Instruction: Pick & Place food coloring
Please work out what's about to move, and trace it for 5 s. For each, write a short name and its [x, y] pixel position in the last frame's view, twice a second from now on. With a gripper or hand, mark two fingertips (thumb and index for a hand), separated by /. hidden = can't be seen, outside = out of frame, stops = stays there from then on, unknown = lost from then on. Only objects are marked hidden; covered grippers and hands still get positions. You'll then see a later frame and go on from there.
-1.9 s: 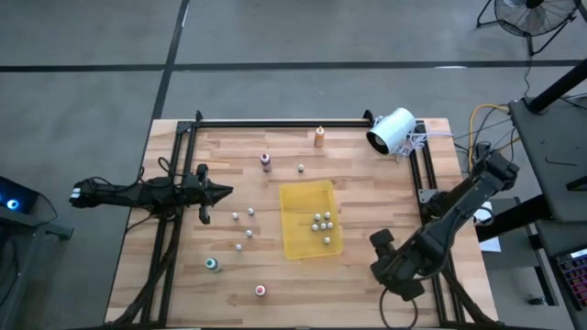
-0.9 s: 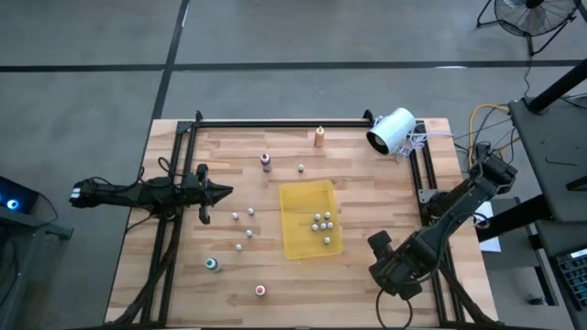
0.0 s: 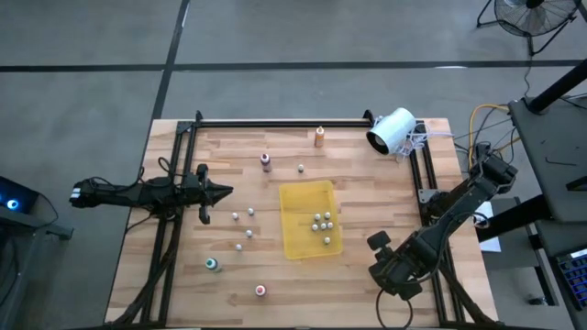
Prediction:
yellow food coloring bottle: hidden hidden [342, 196] [337, 191] [330, 179] [324, 164] [318, 160] [315, 165] [318, 174] [320, 182] [321, 185]
robot's right gripper: [383, 274]/[380, 268] [368, 250]/[364, 243] [350, 208]/[348, 201] [340, 194]/[339, 188] [333, 183]/[332, 177] [328, 166]/[328, 160] [324, 158]/[325, 152] [319, 164]/[320, 158] [321, 176]/[320, 170] [322, 181]/[321, 175] [325, 182]/[324, 176]

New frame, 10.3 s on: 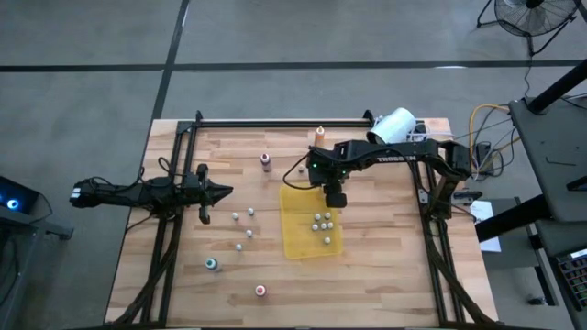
robot's right gripper: [324, 191]/[324, 185] [325, 192]/[324, 185] [325, 192]/[324, 181] [324, 184]/[323, 173] [313, 174]/[313, 162] [306, 172]/[307, 161] [303, 171]/[304, 161] stops

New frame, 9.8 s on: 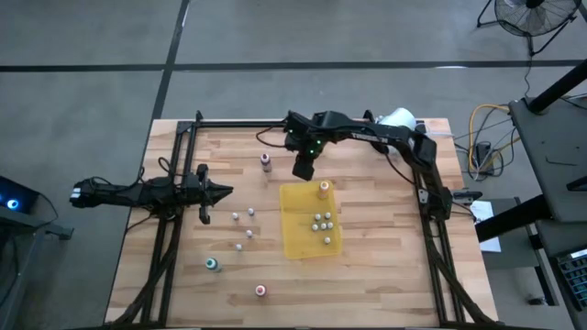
robot's right gripper: [299, 164]/[300, 161] [299, 183]/[299, 180] [299, 206]/[299, 203] [308, 222]/[308, 219] [316, 233]/[315, 230] [322, 241]/[320, 238] stops

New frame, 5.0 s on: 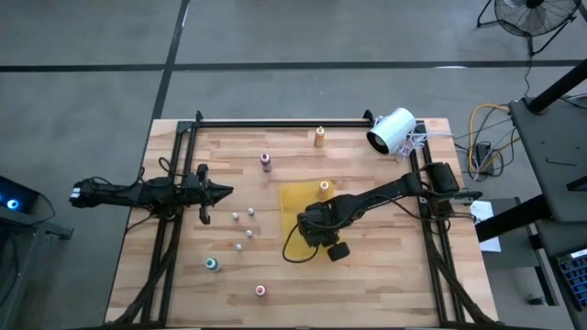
human hand: outside outside outside outside outside outside outside outside [381, 326]/[374, 316] [370, 321]/[366, 308] [353, 316]/[354, 300]
robot's right gripper: [320, 241]/[319, 238] [321, 242]/[318, 236] [320, 240]/[317, 233] [313, 228]/[310, 219] [312, 201]/[312, 192] [313, 172]/[316, 164] [320, 143]/[325, 136] [327, 128]/[333, 122] [320, 129]/[326, 122] [321, 135]/[329, 125] [316, 133]/[323, 122]

